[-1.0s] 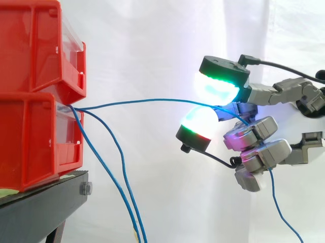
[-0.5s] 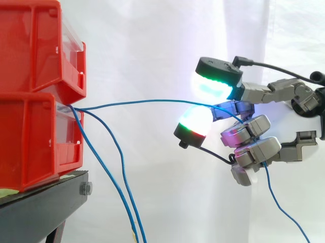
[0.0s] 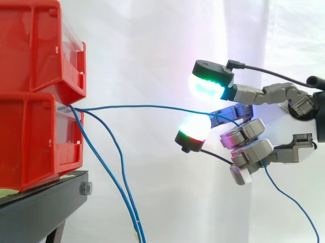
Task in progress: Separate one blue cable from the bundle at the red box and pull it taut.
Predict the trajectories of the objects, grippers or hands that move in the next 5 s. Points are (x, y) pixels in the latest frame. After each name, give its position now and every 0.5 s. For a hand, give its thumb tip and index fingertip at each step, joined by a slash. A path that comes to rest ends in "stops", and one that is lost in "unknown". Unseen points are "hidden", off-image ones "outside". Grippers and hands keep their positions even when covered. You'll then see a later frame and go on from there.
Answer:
thin blue cable: (225, 118) (224, 116) (224, 114) (223, 113) (223, 114) (221, 113) (221, 114) (217, 121) (212, 130) (209, 136) (210, 131)
five-fingered robot hand: (204, 91)/(198, 122) (204, 95)/(196, 119) (204, 100)/(194, 117) (204, 103)/(194, 115) (204, 103)/(195, 113) (203, 103)/(195, 113) (205, 104)/(196, 115) (224, 117)/(212, 127) (246, 132)/(232, 142) (263, 143)/(247, 152) (261, 138)/(244, 146)

